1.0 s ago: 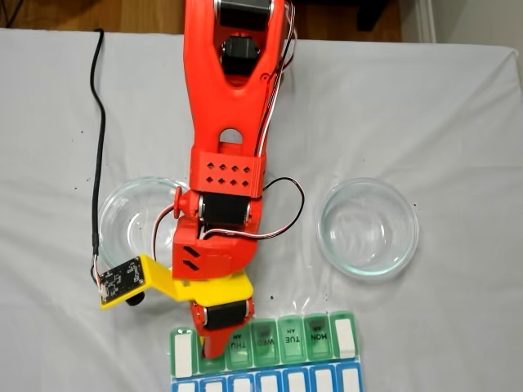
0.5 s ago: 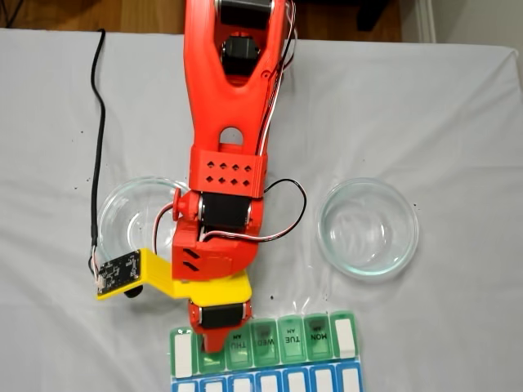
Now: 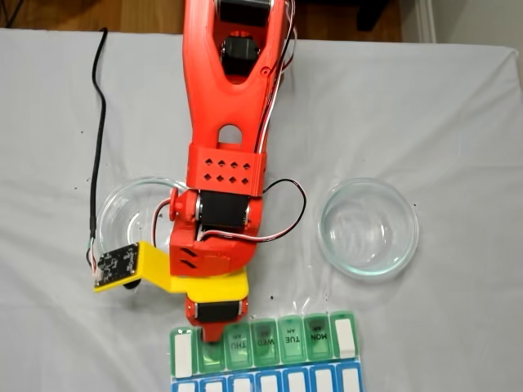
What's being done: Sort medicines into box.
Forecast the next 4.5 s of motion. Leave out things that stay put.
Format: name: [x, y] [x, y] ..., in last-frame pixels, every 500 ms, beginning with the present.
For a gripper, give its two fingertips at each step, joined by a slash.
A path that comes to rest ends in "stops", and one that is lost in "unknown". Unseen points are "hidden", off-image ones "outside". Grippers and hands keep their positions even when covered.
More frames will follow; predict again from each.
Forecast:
gripper: [214, 309]/[214, 309] [209, 317]/[209, 317] [230, 307]/[230, 307] [257, 210]/[257, 210] [250, 178]/[251, 178] [251, 167]/[251, 167] [243, 157]/[240, 159] stops

